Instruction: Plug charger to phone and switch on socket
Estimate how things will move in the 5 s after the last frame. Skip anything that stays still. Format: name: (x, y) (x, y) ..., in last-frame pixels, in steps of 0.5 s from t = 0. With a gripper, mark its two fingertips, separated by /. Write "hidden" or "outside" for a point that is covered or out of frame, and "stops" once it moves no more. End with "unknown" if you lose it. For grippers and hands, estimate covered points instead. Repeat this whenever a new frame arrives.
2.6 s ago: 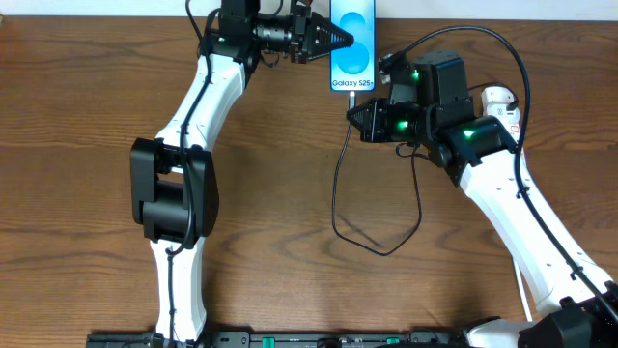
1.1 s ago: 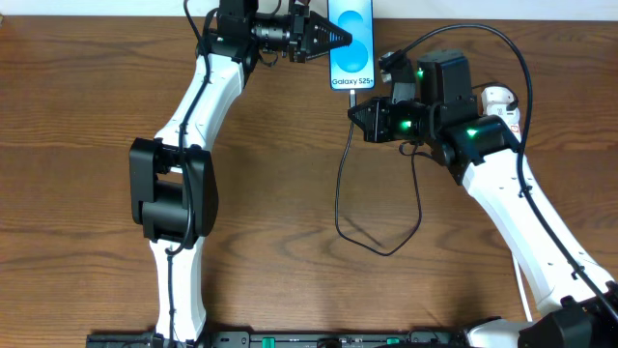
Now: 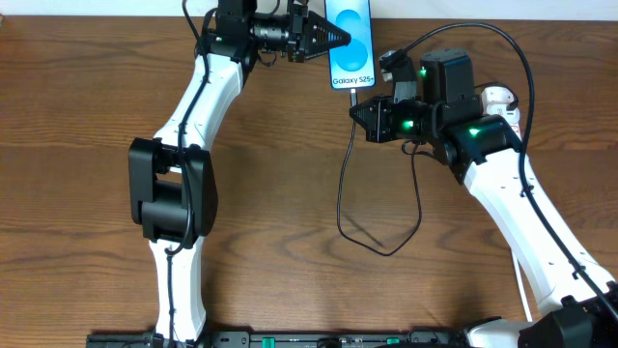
blue-screen smartphone: (351, 40) (351, 42) (352, 43) (352, 41) (354, 44) (353, 50) (340, 73) (325, 116) (327, 138) (328, 155) (329, 156)
black charger cable: (396, 177) (396, 178) (396, 178) (399, 177) (399, 178) (400, 180) (401, 186) (400, 198) (400, 206) (401, 213) (402, 213)
robot's left gripper: (349, 38)/(349, 38) (350, 39)/(351, 39) (352, 40)/(352, 40) (351, 39)/(351, 39) (351, 41)/(351, 41) (353, 44)/(353, 44) (330, 78)/(330, 77) (323, 117)/(324, 116) (332, 144)/(333, 144) (328, 155)/(329, 155) (327, 156)/(328, 156)
robot's right gripper: (352, 112)/(352, 112) (354, 113)/(354, 113) (354, 113)/(354, 113) (360, 108)/(360, 108) (355, 100)/(366, 99) (346, 115)/(383, 113) (354, 130)/(396, 132) (357, 134)/(400, 136) (359, 140)/(401, 143) stops

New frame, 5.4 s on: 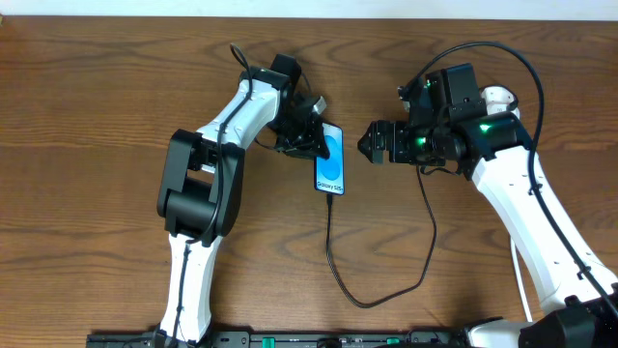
robot's left gripper: (322, 157)/(327, 156) (318, 157)/(324, 156) (282, 150)/(308, 150) (242, 78)/(287, 82) stops
robot's right gripper: (360, 145)/(403, 148) (375, 149)/(419, 154) (421, 150)/(467, 164) (502, 115)/(549, 139) (531, 118)/(569, 148) (531, 114)/(567, 145) (534, 125)/(567, 157) (530, 124)/(562, 157) (522, 123)/(552, 157) stops

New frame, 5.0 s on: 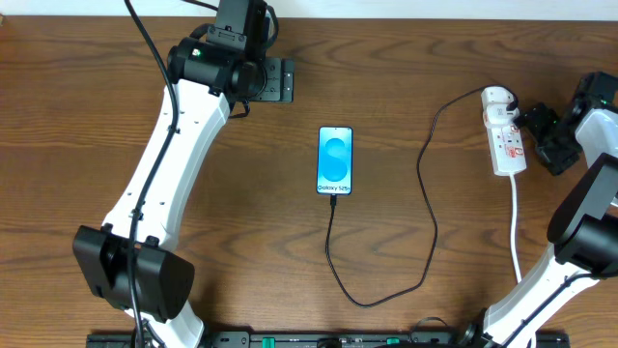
robot's right gripper: (521, 125)/(548, 159) (515, 127)/(541, 162) (526, 127)/(556, 165) (486, 146)/(526, 178) (465, 189)/(503, 222) (462, 201)/(504, 231) (444, 191)/(495, 188) (430, 198)/(484, 180) (428, 203)/(483, 185) (446, 198)/(500, 194) (447, 199)/(501, 196)

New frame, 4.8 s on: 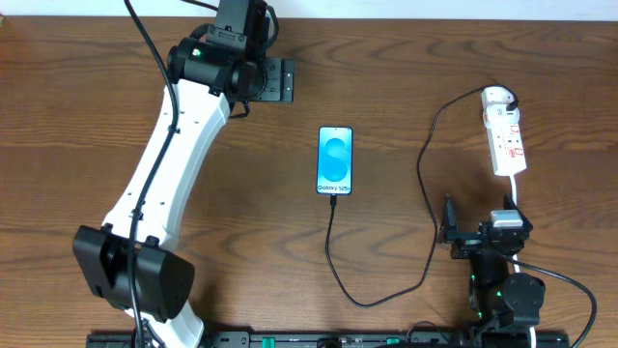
robot's left gripper: (241, 79)/(286, 83) (241, 79)/(286, 83) (241, 79)/(286, 83) (241, 79)/(286, 83) (241, 80)/(286, 83) (241, 79)/(285, 83) (239, 83)/(284, 87) (217, 127)/(262, 134) (190, 149)/(238, 155) (161, 186)/(211, 185) (168, 201)/(216, 203)

